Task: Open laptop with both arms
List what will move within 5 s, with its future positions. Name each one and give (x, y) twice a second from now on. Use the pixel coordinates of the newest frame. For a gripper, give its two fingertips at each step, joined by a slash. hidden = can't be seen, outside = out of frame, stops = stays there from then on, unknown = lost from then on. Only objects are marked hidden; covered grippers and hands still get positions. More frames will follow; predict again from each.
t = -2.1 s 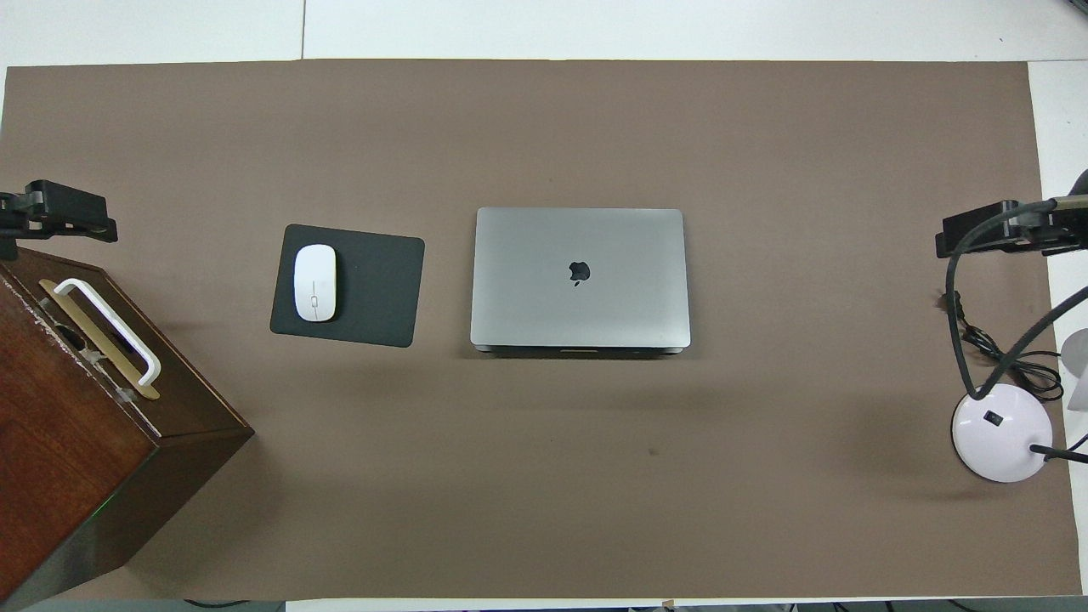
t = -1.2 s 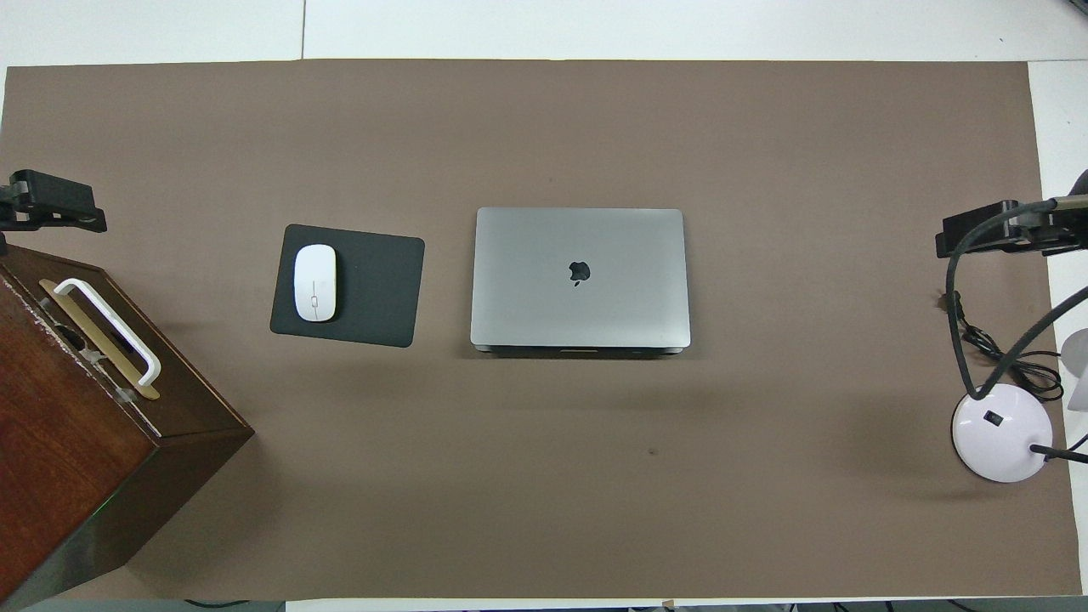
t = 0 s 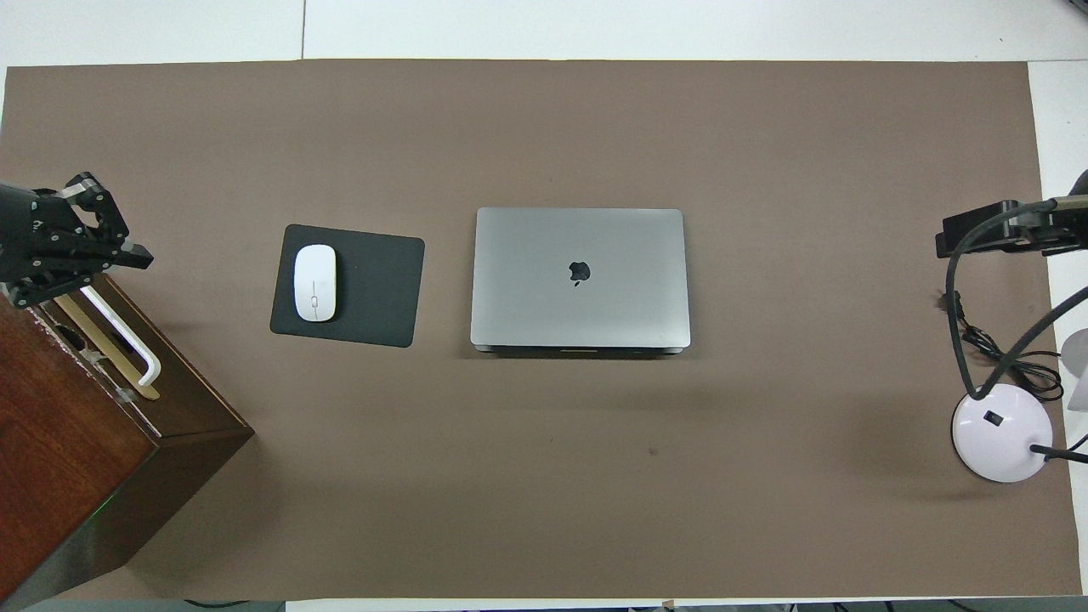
robot's left gripper: (142, 255)/(142, 256) (205, 255)/(205, 255) (262, 293)/(262, 294) (317, 291)/(318, 292) (390, 323)/(390, 323) (416, 354)/(416, 354) (440, 371)/(440, 372) (440, 364)/(440, 365) (447, 344)/(448, 344) (463, 337)/(464, 337) (474, 330)/(475, 331)
robot's right gripper: (1046, 243)/(945, 245) (1046, 243)/(945, 245) (1030, 237)/(930, 241) (927, 217)/(830, 237) (794, 220)/(712, 264) (744, 221)/(675, 280) (715, 217)/(662, 288) (662, 232)/(633, 308) (628, 247)/(612, 319) (612, 248)/(600, 317) (592, 261)/(582, 327)

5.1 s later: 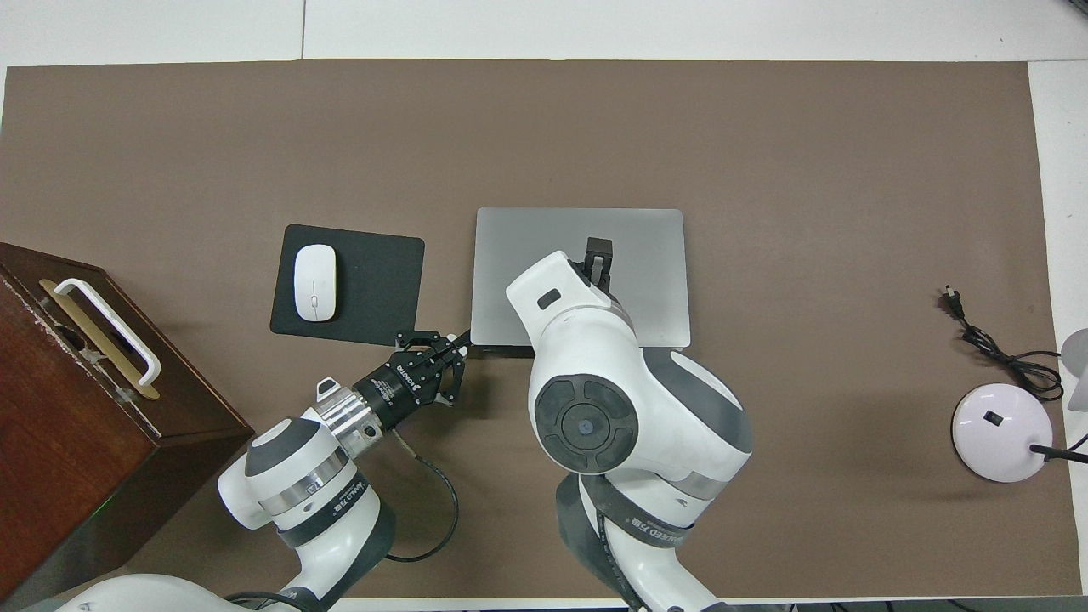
robot's right gripper: (586, 266)/(577, 332) (580, 289)/(575, 353) (574, 305)/(571, 367) (572, 312)/(570, 373) (565, 313)/(568, 371) (567, 303)/(571, 361) (570, 291)/(575, 349) (571, 284)/(577, 343) (567, 279)/(573, 337) (564, 272)/(570, 331) (565, 259)/(570, 319)

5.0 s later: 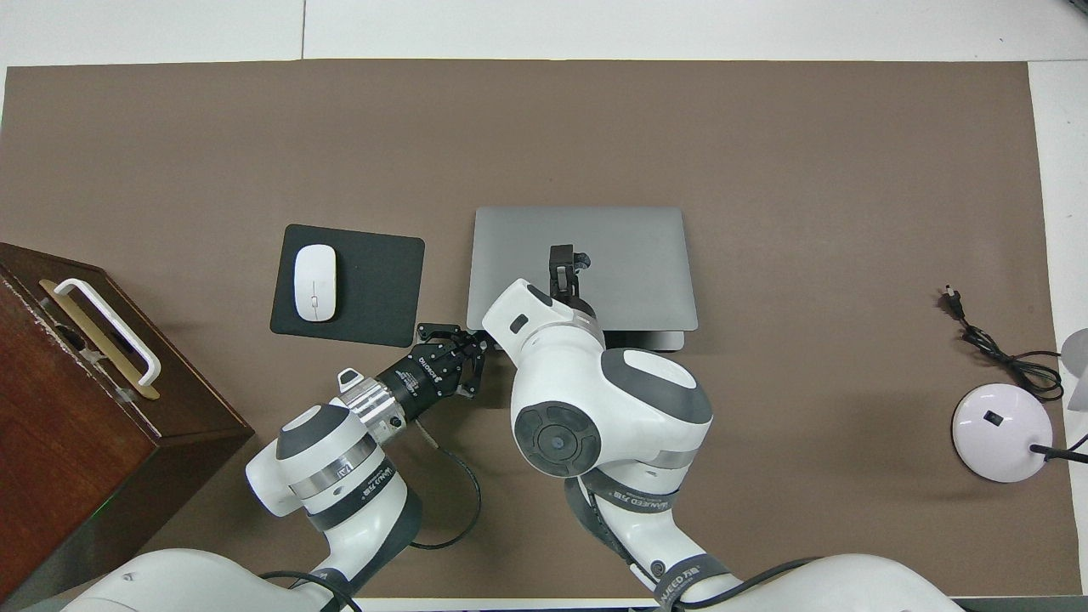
robot's right gripper: (565, 259)/(570, 318) (564, 243)/(570, 303) (565, 233)/(570, 294) (565, 225)/(569, 287) (565, 212)/(570, 275) (565, 204)/(570, 268) (566, 189)/(570, 255) (565, 176)/(570, 242) (563, 163)/(568, 230) (563, 144)/(570, 212) (568, 132)/(575, 201)

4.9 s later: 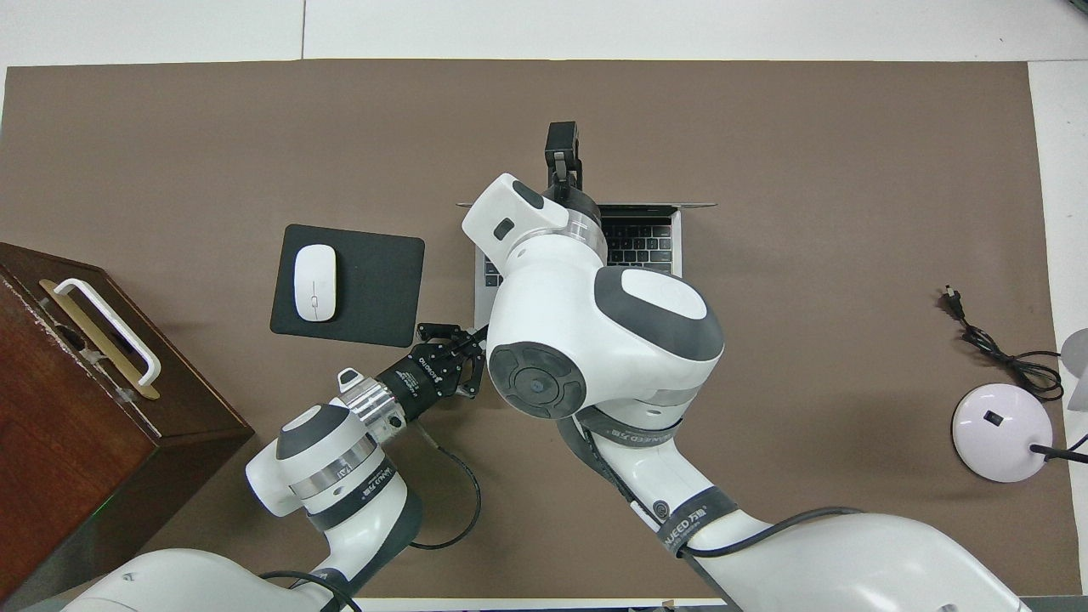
robot's left gripper: (493, 324)/(493, 325) (493, 324)/(493, 325) (493, 324)/(493, 325) (493, 324)/(493, 325) (493, 324)/(493, 325) (493, 324)/(493, 325) (489, 319)/(489, 320) (486, 290)/(486, 291) (479, 265)/(480, 266) (452, 230)/(453, 231) (409, 195)/(409, 196)
robot's right gripper: (568, 133)/(575, 202) (566, 121)/(574, 191) (564, 112)/(576, 181) (562, 102)/(575, 172) (583, 100)/(585, 173) (601, 112)/(592, 189) (605, 132)/(587, 215) (667, 140)/(622, 231) (764, 135)/(687, 215) (844, 145)/(750, 200) (920, 173)/(819, 204)

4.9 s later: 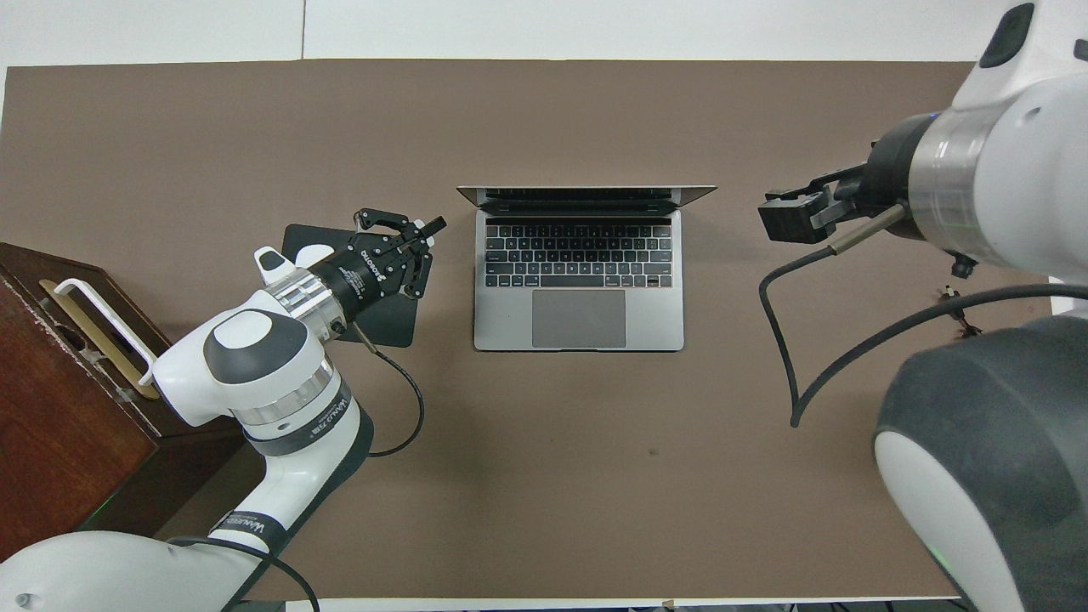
robot's left gripper: (423, 204)/(424, 205) (353, 164)/(353, 165) (308, 149)/(308, 150) (231, 166)/(231, 166) (176, 202)/(175, 202) (108, 299)/(108, 300) (85, 346)/(69, 355) (110, 296)/(35, 334) (127, 265)/(49, 302) (135, 276)/(49, 308) (120, 253)/(34, 287)
robot's right gripper: (898, 166)/(798, 204) (970, 204)/(869, 223) (1015, 227)/(914, 236) (1039, 234)/(940, 235) (1039, 235)/(940, 235) (1037, 242)/(938, 242) (1036, 249)/(937, 249) stops

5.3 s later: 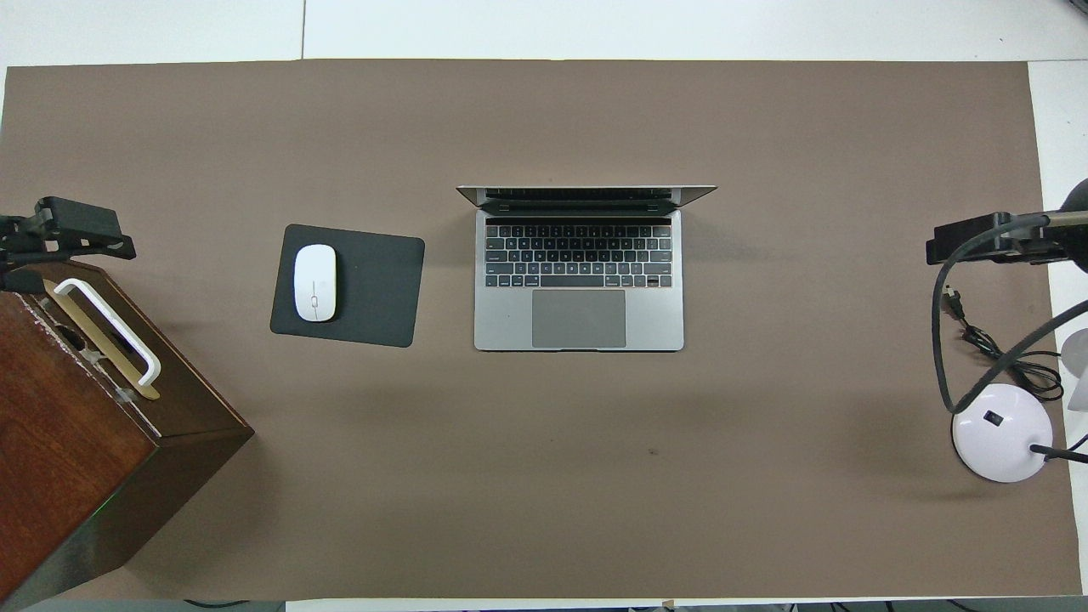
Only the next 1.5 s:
robot's left gripper: (125, 248)/(40, 281) (119, 244)/(31, 276) (108, 241)/(18, 274) (109, 242)/(18, 271)

